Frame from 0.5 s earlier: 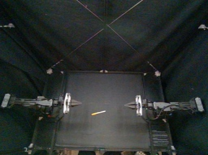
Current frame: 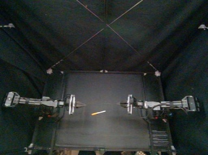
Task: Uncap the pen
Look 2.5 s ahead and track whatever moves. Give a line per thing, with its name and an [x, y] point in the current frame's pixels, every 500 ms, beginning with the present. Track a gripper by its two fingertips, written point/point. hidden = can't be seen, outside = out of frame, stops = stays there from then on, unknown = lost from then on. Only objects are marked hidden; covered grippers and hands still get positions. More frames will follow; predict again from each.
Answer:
white pen with orange cap: [98, 113] [98, 113] [98, 113] [98, 112] [99, 109] [99, 109]
left gripper: [86, 105]/[86, 105] [87, 104]/[86, 107] [87, 104]/[87, 108] [89, 103]/[89, 110] [93, 105]/[93, 111] [94, 106]/[93, 111]
right gripper: [117, 104]/[117, 105] [111, 106]/[112, 108] [106, 109]/[106, 112] [102, 111]/[102, 113] [102, 109]/[102, 110] [103, 108]/[103, 110]

